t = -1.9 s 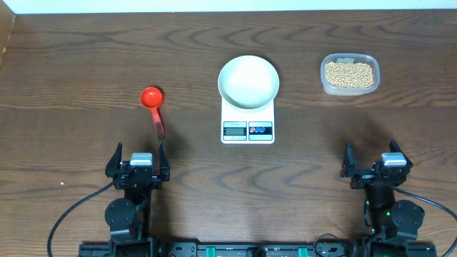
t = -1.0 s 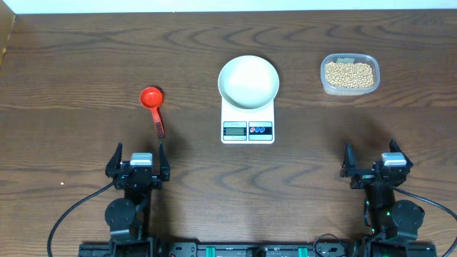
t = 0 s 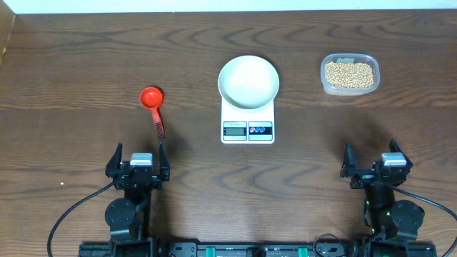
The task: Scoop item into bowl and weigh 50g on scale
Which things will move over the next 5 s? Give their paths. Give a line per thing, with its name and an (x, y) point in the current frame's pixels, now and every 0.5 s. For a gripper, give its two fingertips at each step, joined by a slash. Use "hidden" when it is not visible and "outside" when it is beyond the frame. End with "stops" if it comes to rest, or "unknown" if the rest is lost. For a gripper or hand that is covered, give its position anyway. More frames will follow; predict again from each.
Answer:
robot's left gripper: (122, 145)/(159, 146) (122, 145)/(159, 146) (122, 145)/(159, 146) (122, 144)/(159, 145) (123, 142)/(160, 143) (119, 96)/(157, 99) (105, 58)/(139, 57) (111, 62)/(143, 57) (117, 90)/(141, 80) (132, 104)/(145, 97) (147, 100)/(154, 98)

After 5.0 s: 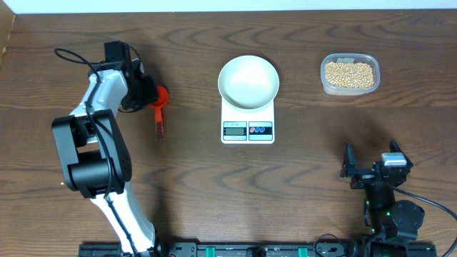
red measuring scoop: (159, 106) (159, 106) (156, 91) (155, 79) (158, 77) (160, 74) (167, 71) (178, 67) (194, 65) (194, 61) (188, 52)
robot's left gripper: (147, 100)/(154, 98) (148, 101)/(153, 99) (150, 98)/(151, 97) (132, 65)/(133, 64) (134, 79)/(134, 78) (147, 80)/(148, 79) (150, 78)/(150, 77) (166, 71)/(166, 70) (182, 71)/(182, 70) (182, 69)/(183, 68) (172, 56)/(172, 54)
robot's right gripper: (347, 144)/(389, 142) (347, 144)/(389, 142) (347, 144)/(389, 142) (347, 144)/(389, 142) (347, 144)/(389, 142) (343, 143)/(382, 140) (336, 140)/(376, 128) (326, 112)/(357, 88) (305, 85)/(315, 68) (259, 94)/(275, 81) (253, 84)/(276, 73)

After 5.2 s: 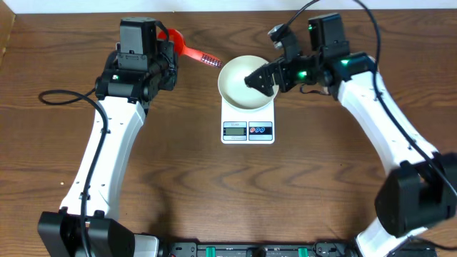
red measuring scoop: (185, 48) (195, 54) (201, 55) (203, 60) (203, 61) (204, 61) (213, 61) (227, 62) (274, 55) (301, 46) (319, 43)
robot's left gripper: (171, 56)/(171, 55) (182, 62)/(182, 61) (191, 63)/(191, 62) (194, 72)/(194, 70) (194, 72)/(194, 70) (194, 72)/(194, 70) (194, 73)/(193, 70) (187, 90)/(188, 63) (166, 82)/(182, 63) (166, 78)/(183, 70) (217, 112)/(219, 112)
robot's right gripper: (247, 81)/(268, 68) (234, 70)/(245, 62) (215, 67)/(221, 65) (208, 63)/(211, 62) (210, 61)/(213, 61) (211, 64)/(213, 65) (212, 65)/(212, 65) (233, 65)/(233, 65) (282, 59)/(282, 59) (297, 52)/(297, 52) (342, 47)/(342, 47)

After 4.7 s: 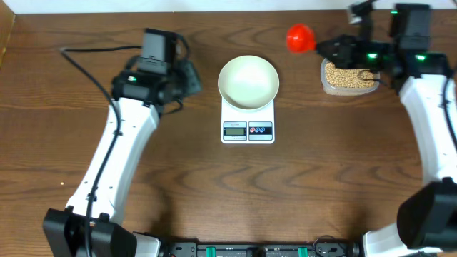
red measuring scoop: (311, 42) (324, 43) (336, 45) (339, 46) (339, 47) (340, 48) (340, 48) (340, 48) (340, 48) (345, 41) (350, 36)
robot's left gripper: (184, 83)/(195, 79) (232, 120)/(233, 120) (245, 124)/(246, 124) (253, 125)/(254, 126) (253, 130)/(254, 130) (253, 128)/(254, 128) (255, 123)/(256, 124) (255, 126)/(255, 126) (255, 119)/(256, 120) (242, 106)/(243, 106) (218, 119)/(219, 119)
robot's right gripper: (319, 47)/(319, 47) (342, 48)/(342, 48) (342, 49)/(342, 49) (343, 51)/(343, 51) (343, 52)/(343, 52) (343, 52)/(343, 52) (343, 52)/(343, 52) (343, 53)/(343, 53) (343, 53)/(343, 53) (345, 56)/(345, 56) (352, 37)/(352, 37)

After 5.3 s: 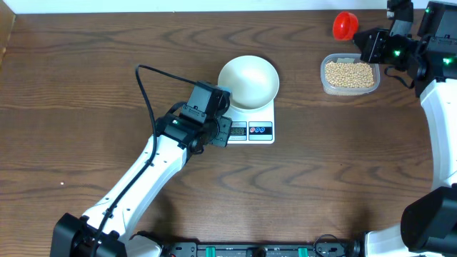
red measuring scoop: (353, 34) (355, 33) (355, 33) (355, 36) (354, 39) (353, 43) (352, 48) (367, 48) (395, 41) (373, 67) (360, 72)
robot's left gripper: (220, 125)/(221, 126) (225, 133)/(226, 134) (221, 131)/(232, 137) (213, 127)/(240, 142) (210, 125)/(237, 140) stops
robot's right gripper: (355, 37)/(355, 37) (357, 35)/(357, 35) (356, 37)/(356, 37) (356, 40)/(356, 40) (355, 42)/(355, 42) (354, 46)/(354, 46) (353, 51)/(353, 51) (370, 50)/(370, 50) (396, 47)/(396, 47) (376, 68)/(376, 68) (355, 77)/(355, 77)

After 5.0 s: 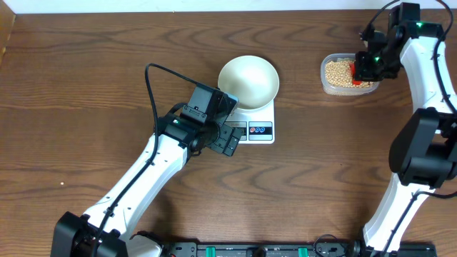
red measuring scoop: (360, 72) (358, 74) (359, 73) (363, 71) (378, 69) (351, 62) (298, 65) (277, 70) (264, 76) hidden (253, 63)
robot's right gripper: (355, 77)/(355, 77) (354, 77)/(354, 77) (366, 73)/(366, 73) (372, 73)/(372, 73) (389, 73)/(389, 73) (360, 64)/(360, 64) (303, 66)/(303, 66) (273, 71)/(273, 71) (267, 79)/(267, 79) (259, 75)/(259, 75) (272, 55)/(272, 55)

